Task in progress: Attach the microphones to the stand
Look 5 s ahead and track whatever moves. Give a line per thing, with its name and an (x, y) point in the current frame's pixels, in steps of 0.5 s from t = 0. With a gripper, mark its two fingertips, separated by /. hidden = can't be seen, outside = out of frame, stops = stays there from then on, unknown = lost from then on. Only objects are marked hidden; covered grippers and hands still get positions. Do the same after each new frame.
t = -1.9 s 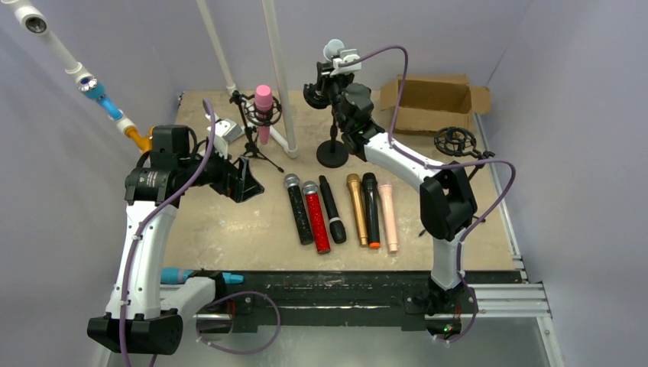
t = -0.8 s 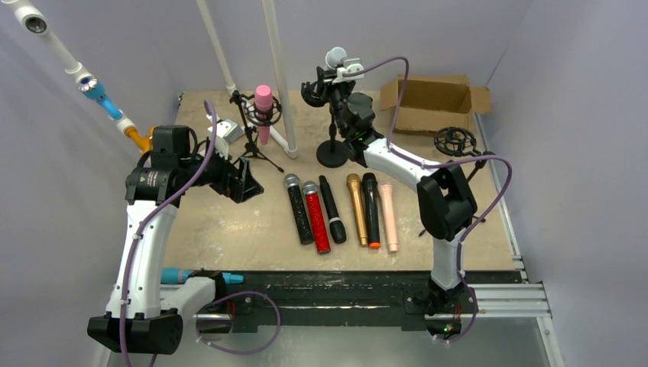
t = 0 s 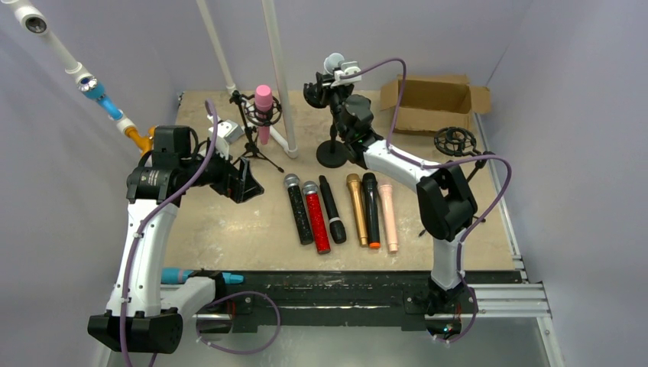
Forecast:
black tripod stand with shock mount: (458, 180) (458, 180) (458, 180) (458, 180) (458, 180) (458, 180) (454, 177) (439, 165) (415, 148) (398, 139) (390, 138)
robot's left gripper: (243, 175)/(264, 190) (243, 176)/(264, 190) (242, 177)/(263, 191) (241, 178)/(262, 193) (241, 181)/(261, 195) (240, 181)/(261, 196) (241, 180)/(261, 195) (240, 180)/(260, 195) (237, 180)/(258, 196) stops
robot's right gripper: (318, 72)/(328, 70) (318, 81)/(334, 77) (321, 92)/(352, 87) (377, 115)/(412, 118) (419, 169)/(455, 178) (439, 178)/(469, 190) (463, 166)/(484, 180) (456, 157)/(457, 158) (430, 134)/(431, 134) (405, 120)/(406, 119) (390, 120)/(396, 118)

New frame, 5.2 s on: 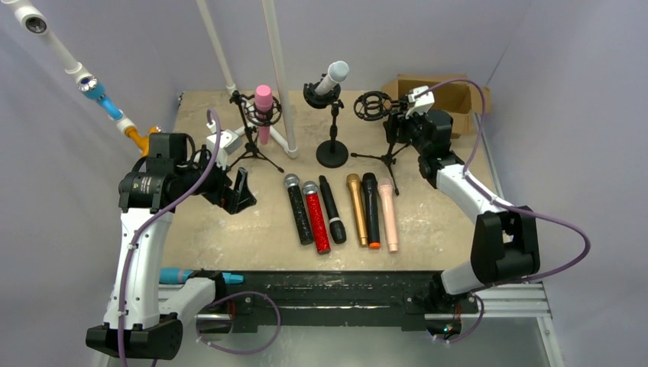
peach microphone: (388, 216) (388, 216) (388, 216) (389, 215) (392, 212) (382, 205) (322, 199) (266, 170) (249, 158) stops
robot's left gripper: (234, 184)/(256, 201) (233, 185)/(256, 201) (232, 185)/(255, 201) (231, 184)/(254, 201) (231, 184)/(254, 201) (239, 185)/(260, 200) (250, 189)/(265, 205) (251, 190)/(266, 207) (258, 195)/(261, 199) (253, 192)/(258, 197) (251, 199)/(255, 204)
robot's right gripper: (384, 122)/(404, 116) (397, 135)/(424, 136) (388, 185)/(411, 191) (387, 208)/(402, 211) (384, 210)/(397, 212) (382, 205)/(390, 207) (309, 199)/(317, 198) (251, 167)/(260, 165) (239, 162)/(249, 160) (243, 159)/(251, 157) (234, 150)/(246, 149)

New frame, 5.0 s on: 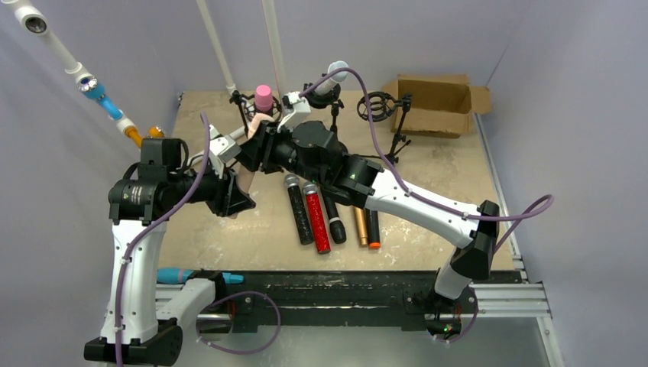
peach microphone: (249, 162) (286, 127) (355, 70) hidden hidden hidden hidden hidden (377, 113) stops
robot's left gripper: (251, 199)/(255, 204) (240, 188)/(259, 207) (236, 187)/(257, 204) (235, 189)/(256, 206) (234, 189)/(255, 207) (234, 192)/(255, 210) (234, 193)/(255, 211) (234, 194)/(255, 212) (235, 194)/(256, 211) (222, 193)/(246, 203) (218, 187)/(242, 193)
robot's right gripper: (234, 150)/(246, 149) (271, 115)/(284, 113) (350, 48)/(367, 44) (368, 38)/(384, 35) (363, 48)/(378, 45) (365, 56)/(379, 53) (364, 72)/(378, 69) (363, 75)/(390, 71) (373, 85)/(407, 83) (381, 142)/(412, 145) (416, 170)/(442, 182)

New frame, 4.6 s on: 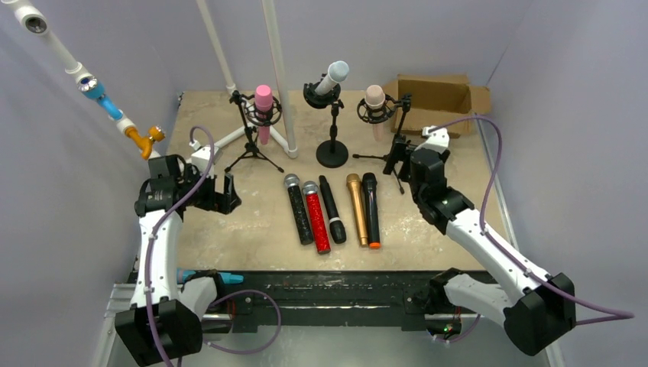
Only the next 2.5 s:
robot's left gripper: (217, 193)/(241, 201) (217, 178)/(242, 183) (216, 167)/(240, 168) (234, 170)/(259, 177) (226, 167)/(253, 172) (226, 166)/(253, 171)
robot's right gripper: (390, 155)/(420, 161) (421, 160)/(447, 174) (434, 155)/(460, 170) (421, 162)/(449, 171) (423, 155)/(450, 163) (423, 155)/(450, 163)

